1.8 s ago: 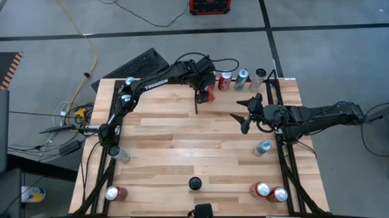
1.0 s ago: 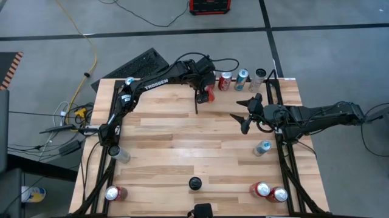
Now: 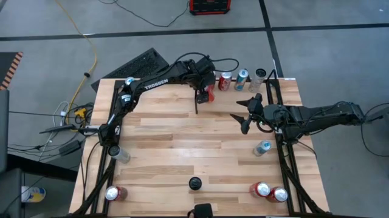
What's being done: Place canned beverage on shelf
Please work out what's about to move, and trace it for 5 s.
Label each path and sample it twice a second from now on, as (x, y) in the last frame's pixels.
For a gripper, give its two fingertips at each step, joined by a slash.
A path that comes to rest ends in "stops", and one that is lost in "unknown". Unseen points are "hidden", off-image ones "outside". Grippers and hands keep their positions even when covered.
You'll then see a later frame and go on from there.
robot's left gripper: (206, 83)/(208, 94) (206, 83)/(208, 94) (206, 82)/(208, 94) (207, 82)/(209, 94) (208, 79)/(210, 92) (191, 77)/(193, 91) (171, 92)/(175, 106) (151, 91)/(157, 103) (150, 100)/(155, 111) (151, 105)/(156, 115) (152, 109)/(157, 119)
robot's right gripper: (230, 114)/(236, 102) (230, 114)/(237, 102) (230, 114)/(237, 102) (230, 114)/(236, 102) (228, 115)/(234, 103) (223, 110)/(230, 98) (216, 106)/(223, 95) (212, 101)/(219, 91) (207, 96)/(216, 88) (205, 95)/(213, 86) (204, 96)/(212, 87)

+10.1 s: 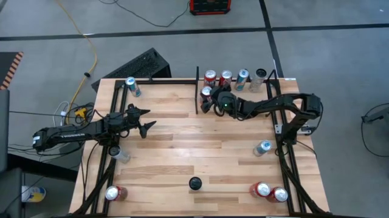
robot's right gripper: (200, 94)/(210, 86) (201, 92)/(209, 84) (205, 92)/(212, 83) (206, 92)/(213, 82) (206, 93)/(212, 83) (207, 89)/(213, 79) (210, 114)/(213, 103) (214, 106)/(215, 105) (214, 99)/(214, 99) (213, 99)/(213, 99) (213, 93)/(213, 93)

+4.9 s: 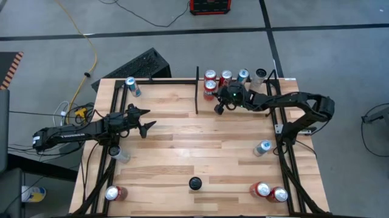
robot's right gripper: (213, 94)/(213, 94) (215, 101)/(215, 101) (230, 127)/(230, 127) (254, 176)/(255, 176) (275, 188)/(276, 188) (271, 185)/(271, 185) (271, 187)/(271, 186) (282, 193)/(282, 192) (290, 191)/(293, 188) (285, 193)/(292, 184) (280, 203)/(286, 191)

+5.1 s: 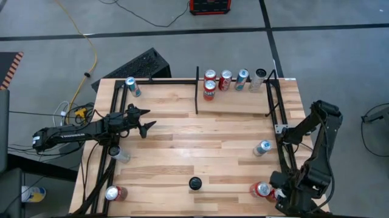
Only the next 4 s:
red cola can: (277, 194) (277, 194) (277, 194) (277, 194) (277, 194) (277, 194) (275, 192) (270, 181) (264, 169)
robot's right gripper: (281, 202)/(286, 190) (282, 198)/(287, 186) (280, 196)/(286, 183) (279, 202)/(287, 186) (278, 204)/(285, 188) (276, 202)/(283, 188) (277, 200)/(284, 187) (283, 185)/(290, 172) (270, 172)/(277, 159)

